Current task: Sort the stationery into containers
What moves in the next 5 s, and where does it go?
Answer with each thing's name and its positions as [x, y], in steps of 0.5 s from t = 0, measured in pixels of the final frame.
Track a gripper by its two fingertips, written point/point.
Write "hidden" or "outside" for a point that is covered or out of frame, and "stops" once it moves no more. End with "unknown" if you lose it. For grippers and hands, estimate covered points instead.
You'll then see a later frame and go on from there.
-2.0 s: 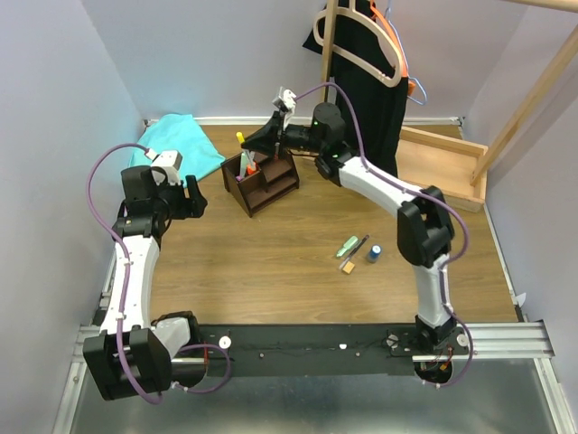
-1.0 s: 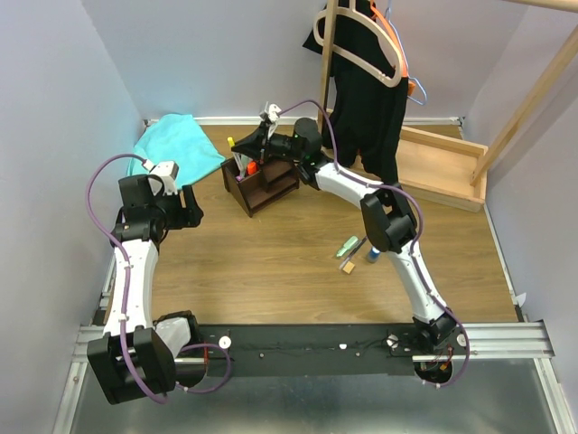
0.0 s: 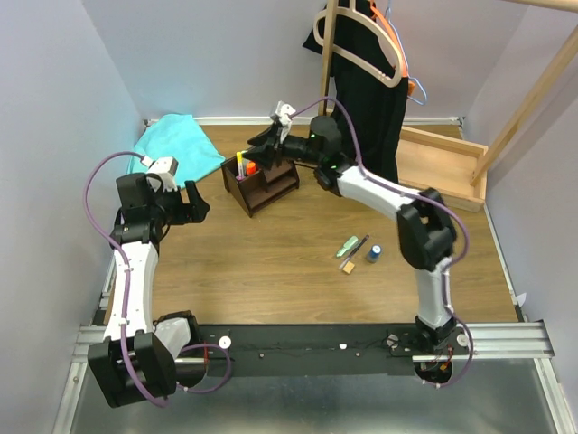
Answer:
black and grey pen: [354, 252] [354, 252] [354, 252] hidden hidden hidden hidden hidden [354, 252] [351, 248] [327, 225]
robot's left gripper: [182, 205]/[208, 205] [219, 197]/[242, 213] [215, 200]/[238, 215] [204, 205]/[229, 217] [203, 206]/[228, 217] [205, 209]/[229, 220] [203, 211]/[227, 221] [198, 211]/[224, 221] stops
robot's right gripper: [242, 156]/[246, 144] [312, 230]/[313, 216] [344, 259]/[341, 255] [353, 266]/[350, 262] [354, 265]/[351, 261] [345, 255]/[342, 251] [343, 259]/[338, 252] [342, 262]/[336, 255] [337, 264]/[331, 257] [336, 266]/[331, 261] [302, 222]/[302, 222]

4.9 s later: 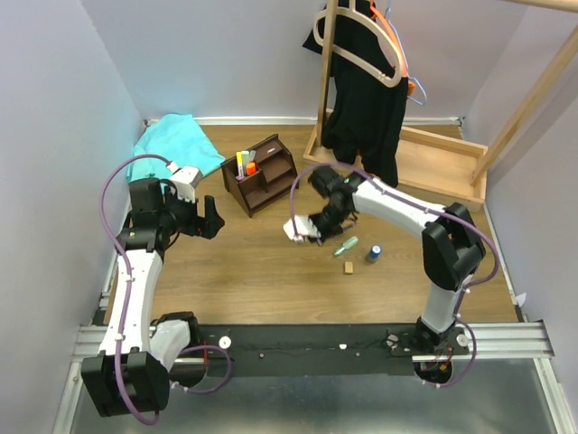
black and grey pen: [338, 233] [287, 192] [246, 150] [231, 143] [231, 152] [234, 162] [236, 166] [238, 169] stops
robot's left gripper: [198, 213]/[223, 220] [198, 210]/[223, 217] [195, 212]/[221, 219] [193, 214]/[219, 220] [192, 215]/[218, 221] [191, 215]/[217, 221] [191, 215]/[217, 221] [191, 216]/[217, 221] [189, 208]/[215, 213] [181, 201]/[210, 206] [170, 208]/[201, 210]
robot's right gripper: [317, 243]/[317, 243] [266, 189]/[266, 189] [233, 127]/[233, 127] [222, 125]/[222, 125] [222, 135]/[222, 135] [223, 145]/[223, 145] [227, 157]/[227, 157] [229, 169]/[233, 159] [241, 145]/[246, 132] [285, 165]/[295, 148] [329, 207]/[346, 189]

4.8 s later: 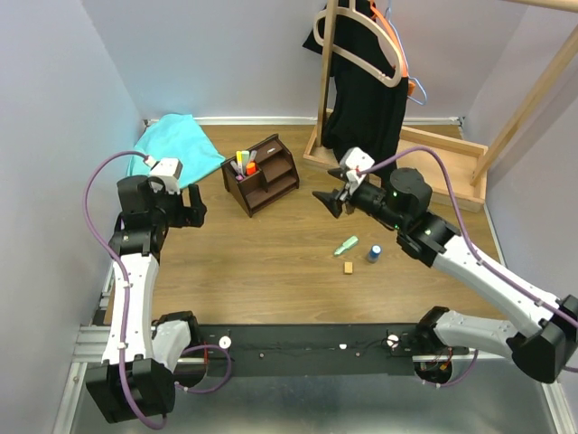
robot's left gripper: [175, 204]/[204, 207] [171, 215]/[202, 216] [172, 220]/[202, 221] [174, 220]/[204, 222] [178, 220]/[207, 222] [180, 218]/[209, 221] [181, 209]/[210, 214] [181, 208]/[210, 214] [179, 210]/[208, 216] [178, 215]/[206, 221] [179, 216]/[207, 221]
robot's right gripper: [313, 190]/[327, 171] [344, 218]/[363, 203] [358, 241]/[373, 222] [369, 254]/[378, 232] [383, 235]/[389, 213] [387, 250]/[390, 227] [380, 257]/[382, 233] [359, 259]/[357, 241] [353, 238]/[348, 223] [357, 237]/[349, 222] [362, 243]/[353, 229]

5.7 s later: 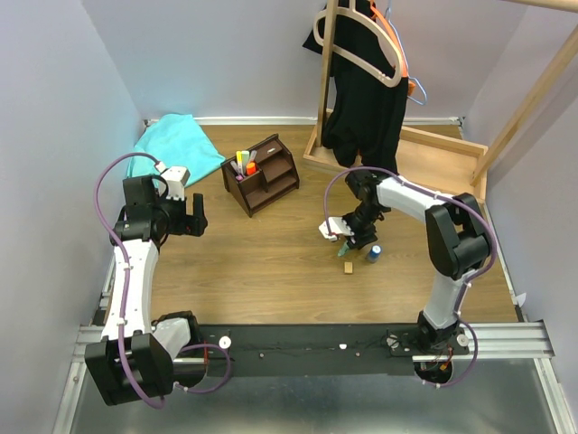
mint green highlighter: [348, 246] [345, 247] [323, 219] [302, 194] [294, 188] [291, 187] hidden hidden hidden hidden [287, 179]
robot's right gripper: [358, 249]/[348, 236] [353, 248]/[347, 239] [331, 219]/[330, 213] [304, 206]/[307, 202] [299, 195]/[304, 192] [291, 195]/[297, 191] [288, 187]/[293, 183] [285, 182]/[291, 178] [283, 182]/[290, 177] [280, 186]/[292, 177] [319, 220]/[331, 210]

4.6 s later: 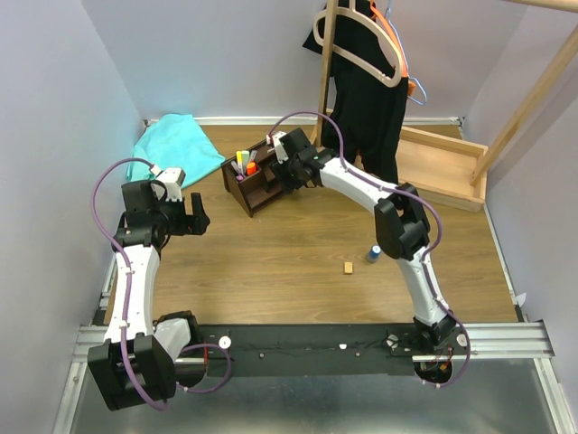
robot's right gripper: [284, 189]/[295, 180] [329, 235]/[341, 226] [340, 260]/[352, 257] [344, 269]/[356, 267] [346, 275]/[355, 274] [346, 274]/[353, 273] [332, 245]/[337, 243] [300, 209]/[304, 207] [285, 194]/[289, 192] [283, 192]/[287, 190] [278, 193]/[281, 191]

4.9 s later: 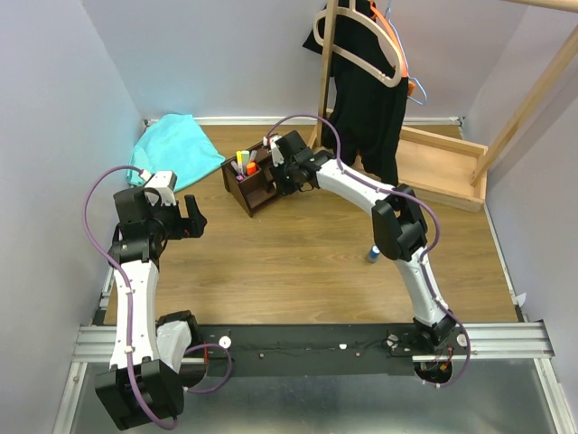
robot's left gripper: [176, 219]/[204, 219] [175, 218]/[204, 218] [175, 218]/[204, 218] [176, 218]/[205, 217] [177, 218]/[206, 218] [177, 218]/[206, 218] [175, 209]/[204, 210] stops
robot's right gripper: [279, 193]/[282, 191] [277, 190]/[281, 188] [276, 190]/[280, 187] [273, 191]/[280, 186] [280, 196]/[291, 188] [336, 228]/[351, 212] [363, 264]/[371, 243] [376, 265]/[384, 247] [375, 259]/[383, 241] [372, 260]/[378, 244] [372, 255]/[375, 247]

